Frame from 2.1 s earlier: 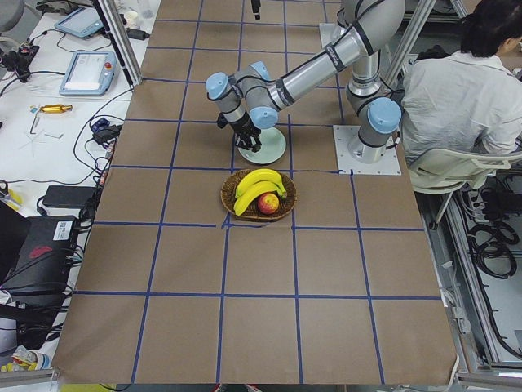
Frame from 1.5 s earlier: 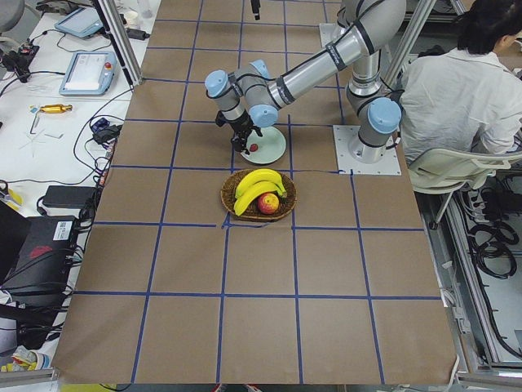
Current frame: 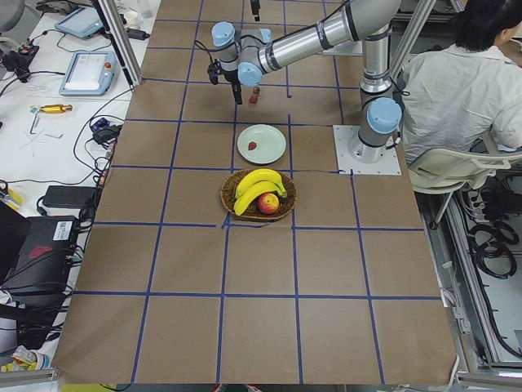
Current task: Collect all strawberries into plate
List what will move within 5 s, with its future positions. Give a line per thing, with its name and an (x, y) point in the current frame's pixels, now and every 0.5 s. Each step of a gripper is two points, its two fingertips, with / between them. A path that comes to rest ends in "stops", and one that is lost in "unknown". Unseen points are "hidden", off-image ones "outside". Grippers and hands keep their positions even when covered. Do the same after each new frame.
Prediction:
red strawberry: (254, 99) (254, 99) (254, 99) (254, 99) (254, 99) (255, 109) (257, 122) (259, 135) (262, 133) stops
robot's left gripper: (241, 104)/(238, 89) (246, 102)/(243, 87) (250, 105)/(246, 91) (253, 105)/(251, 95) (253, 105)/(253, 100) (249, 112)/(249, 106) (251, 132)/(253, 127) (255, 140)/(259, 132) (242, 131)/(249, 116) (240, 105)/(247, 92) (243, 92)/(251, 77)

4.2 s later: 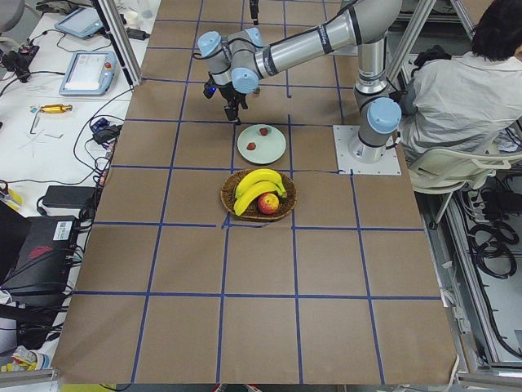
red strawberry: (256, 91) (256, 91) (256, 91) (256, 91) (256, 91) (256, 90) (255, 89) (254, 88) (254, 91) (258, 109) (262, 128)
robot's left gripper: (239, 123)/(246, 108) (241, 99)/(249, 85) (241, 92)/(251, 77) (243, 94)/(254, 81) (249, 97)/(259, 84) (253, 94)/(261, 83) (256, 92)/(259, 88) (254, 92)/(257, 88) (249, 89)/(252, 84) (248, 108)/(252, 103) (257, 133)/(261, 128)

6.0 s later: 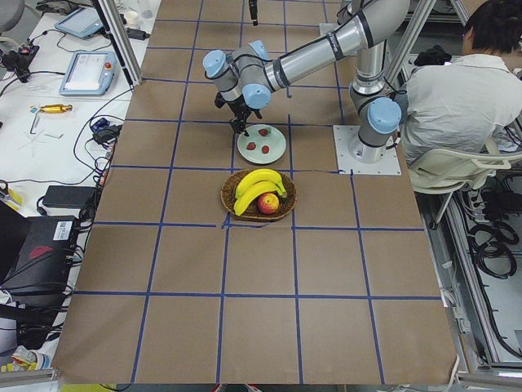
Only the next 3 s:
robot's left gripper: (249, 136)/(260, 120) (235, 124)/(244, 108) (237, 97)/(238, 82) (247, 73)/(247, 57) stops
robot's right gripper: (256, 26)/(256, 15) (255, 25)/(255, 13) (252, 4)/outside outside outside outside outside

